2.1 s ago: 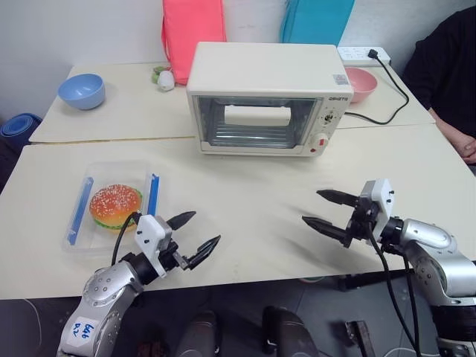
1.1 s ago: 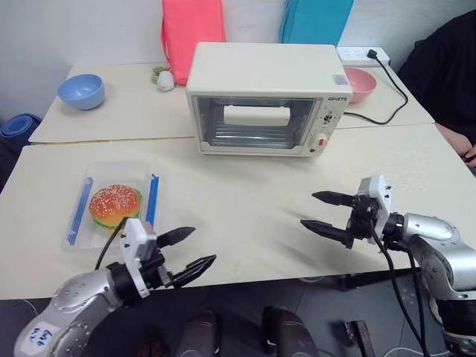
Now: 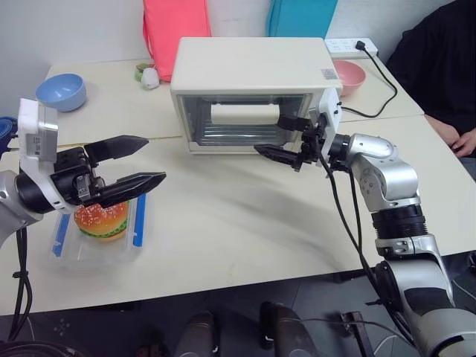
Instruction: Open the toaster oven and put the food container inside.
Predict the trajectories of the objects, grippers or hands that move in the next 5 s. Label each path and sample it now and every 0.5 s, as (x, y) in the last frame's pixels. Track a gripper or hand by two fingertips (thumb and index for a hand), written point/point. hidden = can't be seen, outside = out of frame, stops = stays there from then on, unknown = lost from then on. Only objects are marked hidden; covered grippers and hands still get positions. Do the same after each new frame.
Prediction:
clear food container with burger: (100, 219) (96, 217) (98, 216) (103, 214) (105, 213) (105, 213) (103, 213) (101, 215) (105, 213) stops
glass toaster oven door: (243, 121) (237, 138) (239, 143) (245, 136) (247, 122) (246, 122) (244, 131) (240, 147) (245, 151) (245, 175) (242, 180)
left gripper: (149, 141)/(167, 175) (140, 91)/(154, 107) (177, 122)/(180, 126) (188, 157)/(190, 160) (182, 170)/(188, 177) (164, 123)/(177, 140) (156, 96)/(171, 115) (174, 104)/(178, 110) (202, 137)/(205, 142) (204, 180)/(206, 184) (178, 175)/(188, 183)
right gripper: (271, 119)/(254, 147) (263, 144)/(249, 175) (275, 158)/(261, 187) (302, 179)/(288, 208) (302, 174)/(288, 205) (283, 144)/(264, 170) (269, 135)/(247, 162) (266, 162)/(249, 192) (282, 181)/(269, 210) (317, 178)/(304, 213) (309, 165)/(300, 202)

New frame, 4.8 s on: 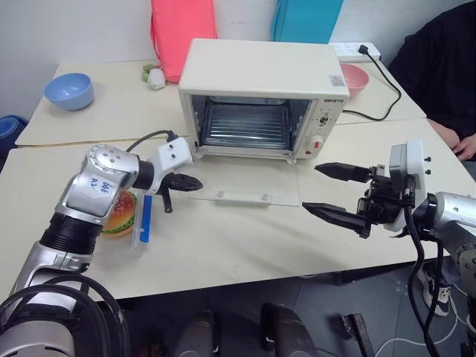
clear food container with burger: (109, 211) (101, 214) (109, 211) (111, 212) (108, 212) (107, 213) (103, 209) (135, 165) (219, 164) (246, 165) (249, 166)
left gripper: (201, 183)/(203, 187) (144, 164)/(167, 178) (95, 202)/(100, 216) (86, 223)/(82, 254) (104, 232)/(100, 268) (100, 245)/(98, 264) (80, 245)/(81, 255) (97, 178)/(95, 183) (177, 161)/(178, 164) (209, 151)/(209, 154) (214, 130)/(215, 135)
right gripper: (315, 167)/(302, 204) (300, 161)/(297, 199) (282, 166)/(284, 203) (278, 167)/(280, 206) (282, 167)/(281, 206) (285, 168)/(283, 208) (286, 167)/(284, 207) (295, 167)/(292, 205) (324, 169)/(312, 203) (328, 163)/(317, 202) (331, 160)/(318, 199)
human hand on the left: (460, 139)/(454, 150) (448, 136)/(443, 147) (456, 142)/(451, 153) (457, 144)/(452, 155) (454, 144)/(449, 154) (453, 142)/(447, 153) (453, 142)/(447, 152) (456, 141)/(450, 152) (465, 142)/(460, 152) stops
human hand on the right: (454, 150)/(457, 159) (444, 147)/(447, 155) (451, 153)/(454, 161) (452, 156)/(456, 164) (449, 155)/(452, 163) (447, 154)/(451, 162) (447, 153)/(451, 161) (450, 152)/(454, 161) (460, 154)/(463, 161) stops

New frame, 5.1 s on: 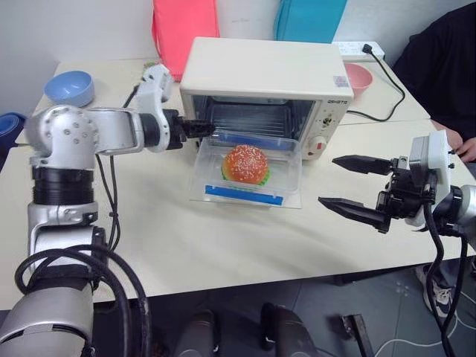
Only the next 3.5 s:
clear food container with burger: (248, 167) (250, 165) (250, 162) (246, 123) stops
glass toaster oven door: (246, 182) (248, 181) (246, 180) (245, 180) (244, 179) (241, 180) (243, 160) (250, 123)
left gripper: (213, 125)/(215, 131) (202, 205)/(204, 208) (228, 196)/(229, 199) (232, 133)/(234, 136) (206, 135)/(207, 142) (177, 128)/(183, 156) (155, 122)/(165, 157) (144, 120)/(156, 154)
right gripper: (332, 160)/(318, 199) (300, 207)/(299, 213) (272, 195)/(271, 198) (264, 150)/(263, 152) (279, 176)/(278, 179) (284, 195)/(283, 198) (302, 179)/(299, 184) (332, 144)/(326, 152)
human hand on the left: (462, 141)/(457, 152) (463, 144)/(458, 154) (461, 141)/(455, 152) (457, 138)/(452, 149) (455, 135)/(449, 145) (452, 137)/(446, 147) (452, 138)/(447, 148) (456, 138)/(450, 148)
human hand on the right: (457, 152)/(460, 161) (458, 155)/(461, 163) (456, 152)/(459, 160) (452, 150)/(456, 158) (450, 147)/(454, 155) (446, 148)/(450, 156) (447, 149)/(450, 157) (451, 150)/(454, 158)

